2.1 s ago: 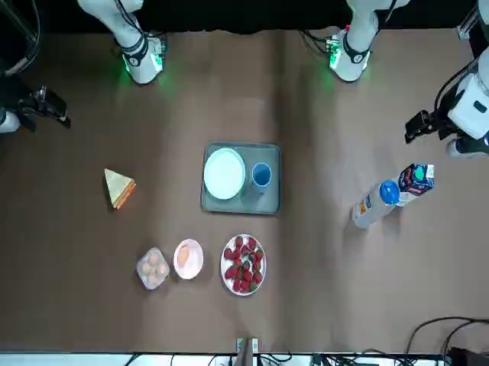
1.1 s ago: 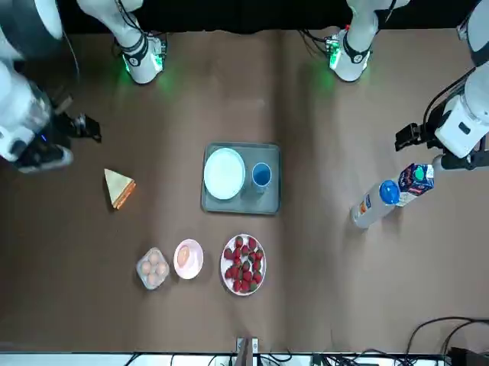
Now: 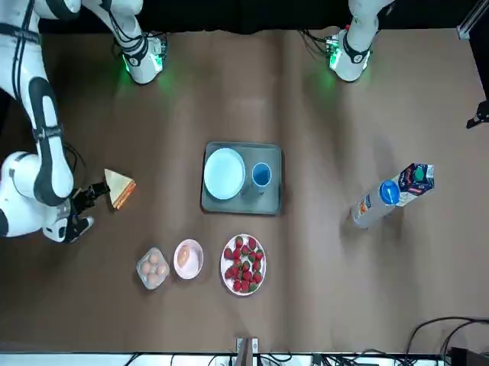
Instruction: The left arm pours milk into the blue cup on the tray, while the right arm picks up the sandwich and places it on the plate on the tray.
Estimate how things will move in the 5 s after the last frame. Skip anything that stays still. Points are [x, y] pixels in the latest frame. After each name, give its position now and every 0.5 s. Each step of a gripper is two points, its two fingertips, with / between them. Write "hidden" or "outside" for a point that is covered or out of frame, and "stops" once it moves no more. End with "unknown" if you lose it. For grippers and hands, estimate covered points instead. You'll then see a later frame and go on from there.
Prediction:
triangular sandwich: [118, 188] [118, 188] [120, 186] [129, 177] [142, 164] [178, 164] [213, 165] [226, 167] [227, 172] stops
left gripper: [108, 191]/[105, 184] [115, 193]/[115, 182] [117, 192]/[118, 180] [124, 184]/[125, 172] [136, 172]/[138, 159] [173, 173]/[175, 161] [209, 174]/[212, 162] [224, 176]/[226, 162] [225, 182]/[227, 165] [218, 186]/[219, 171] [191, 184]/[192, 174]
right gripper: [468, 122]/[468, 128] [469, 141]/[485, 170] [461, 159]/[473, 189] [455, 169]/[466, 199] [452, 174]/[464, 205] [440, 172]/[449, 202] [428, 170]/[434, 199] [418, 171]/[423, 199] [411, 175]/[417, 203] [406, 177]/[411, 205] [403, 178]/[407, 205]

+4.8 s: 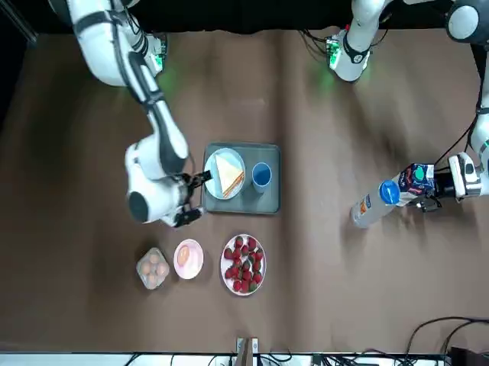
blue milk carton with green cap: [413, 183] [410, 183] [410, 187] [429, 181] [448, 156] [408, 133] [366, 146] [323, 159] [300, 166] [294, 168] [293, 169]
left gripper: [209, 185]/[210, 174] [163, 180]/[164, 171] [104, 154]/[101, 143] [89, 143]/[86, 132] [80, 145]/[78, 135] [67, 143]/[64, 133] [63, 142]/[61, 132] stops
right gripper: [403, 178]/[408, 205] [402, 178]/[405, 204] [401, 179]/[404, 204] [424, 173]/[428, 199] [448, 144]/[453, 179] [413, 109]/[418, 157] [370, 127]/[374, 167] [327, 145]/[331, 177] [303, 155]/[307, 182] [296, 157]/[300, 185] [294, 158]/[297, 186]

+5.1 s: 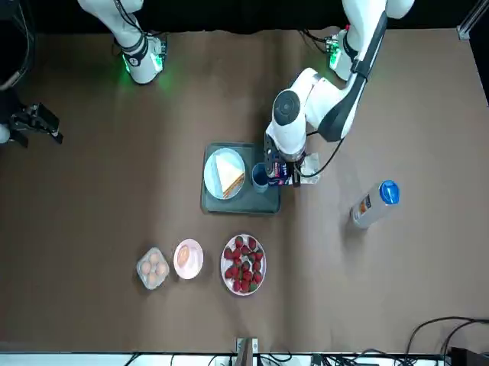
blue milk carton with green cap: [293, 169] [292, 170] [293, 171] [301, 169] [335, 159] [391, 149] [444, 144] [445, 158] [419, 170] [414, 175] [410, 180]
left gripper: [61, 143]/[60, 133] [62, 141]/[60, 132] [62, 141]/[60, 131] [59, 142]/[57, 132] [55, 139]/[53, 129] [53, 133]/[51, 123] [53, 135]/[51, 125] stops
right gripper: [294, 158]/[296, 186] [293, 158]/[295, 187] [293, 159]/[297, 188] [302, 158]/[307, 188] [337, 144]/[344, 177] [395, 128]/[400, 167] [447, 123]/[452, 164] [445, 143]/[450, 178] [418, 161]/[421, 189] [411, 167]/[415, 193] [405, 173]/[408, 198]

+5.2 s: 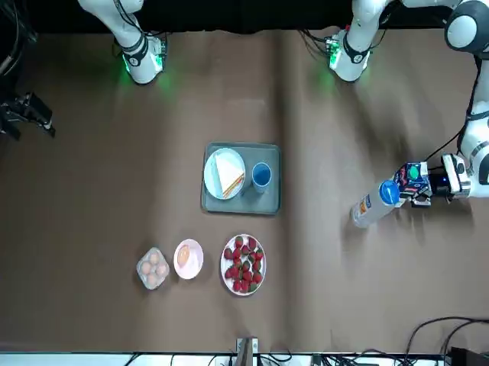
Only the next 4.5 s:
right gripper: [402, 176]/[406, 201] [402, 174]/[407, 203] [436, 163]/[442, 196] [466, 152]/[473, 190] [419, 154]/[425, 193] [385, 158]/[397, 189] [384, 152]/[390, 170] [385, 145]/[386, 154] [389, 140]/[391, 148] [393, 136]/[395, 143]

